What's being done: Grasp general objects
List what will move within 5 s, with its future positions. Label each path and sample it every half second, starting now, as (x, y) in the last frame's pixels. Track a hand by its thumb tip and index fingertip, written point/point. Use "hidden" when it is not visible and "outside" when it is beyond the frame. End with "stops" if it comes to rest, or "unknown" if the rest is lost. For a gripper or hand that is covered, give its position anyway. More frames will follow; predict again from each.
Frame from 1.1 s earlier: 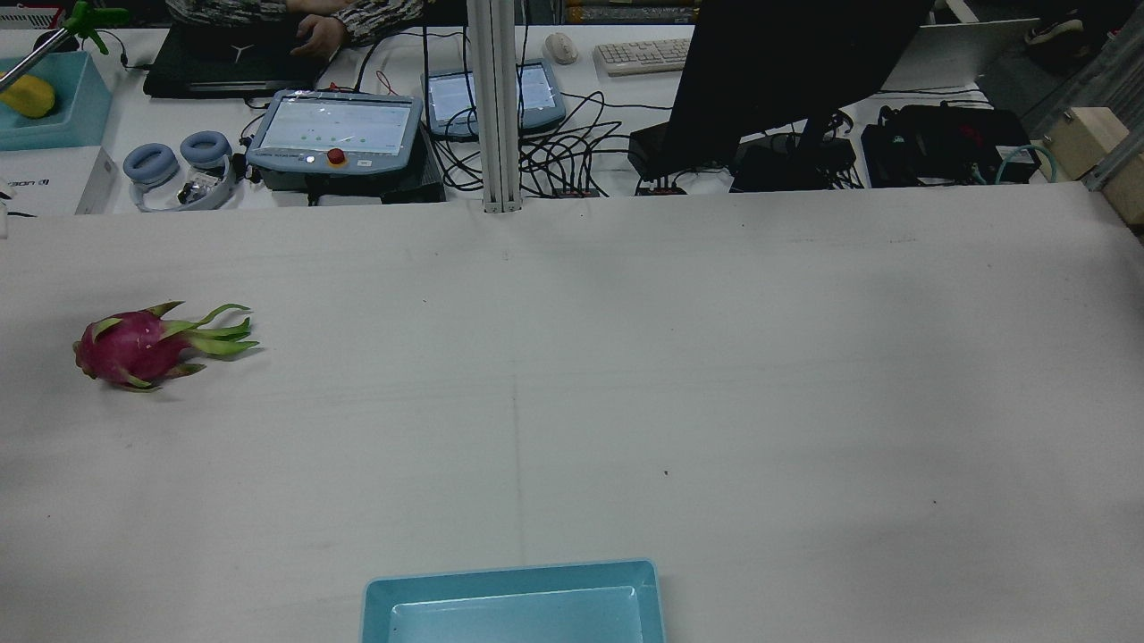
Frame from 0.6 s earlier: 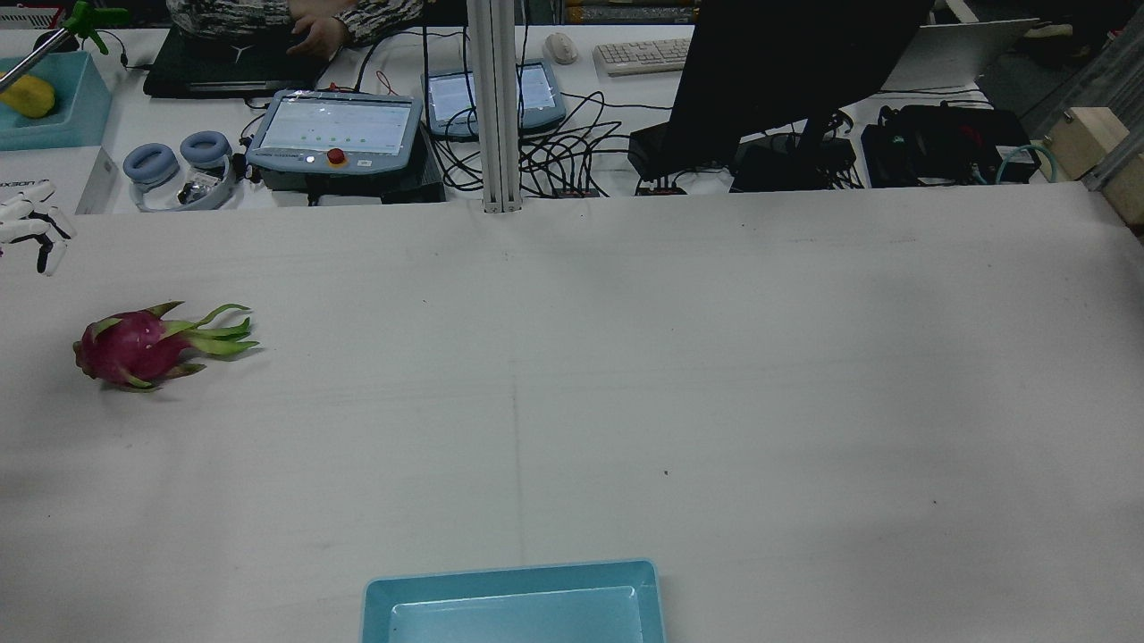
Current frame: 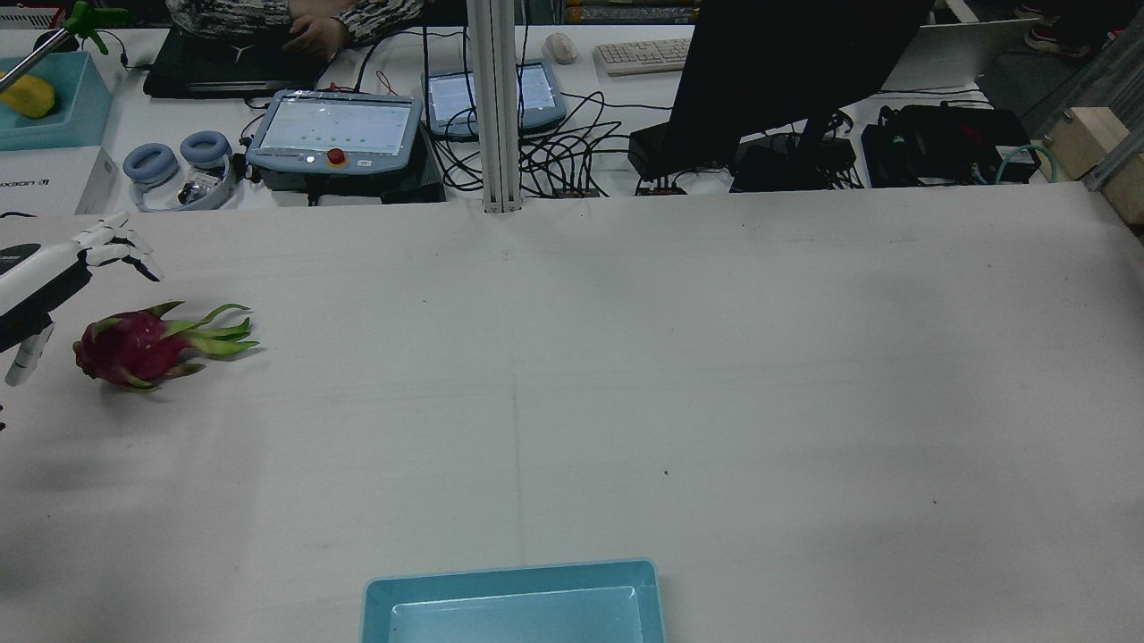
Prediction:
pink dragon fruit: (150, 348) (150, 348) (150, 348) (151, 348) (154, 348) (156, 351) (154, 353) (159, 352) (166, 349) (231, 392) (337, 465)
white and black robot hand: (12, 382)/(157, 280) (27, 394)/(169, 259) (60, 403)/(187, 283) (86, 410)/(201, 302) (93, 416)/(203, 311) (99, 411)/(190, 325) (92, 406)/(174, 328) (98, 413)/(173, 329) (105, 420)/(172, 330) (157, 459)/(231, 368) (239, 518)/(329, 430)

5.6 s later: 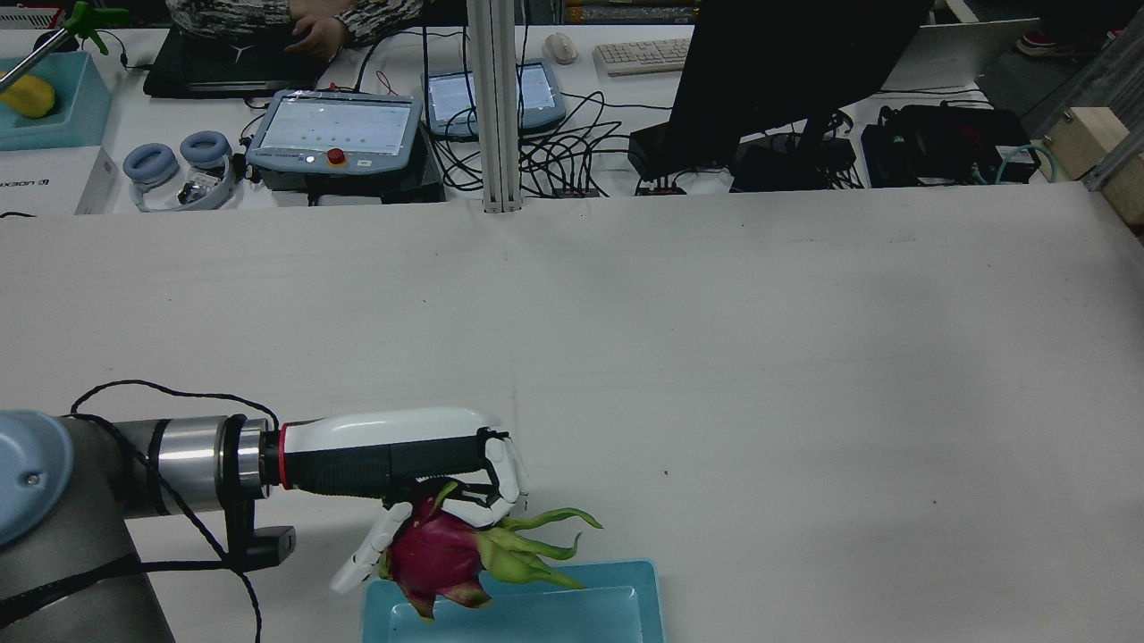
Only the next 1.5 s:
pink dragon fruit: (463, 552) (578, 641) (532, 641) hidden
white and black robot hand: (338, 589)/(447, 505) (466, 641)/(569, 619) (432, 641)/(572, 641) (429, 641)/(658, 609)

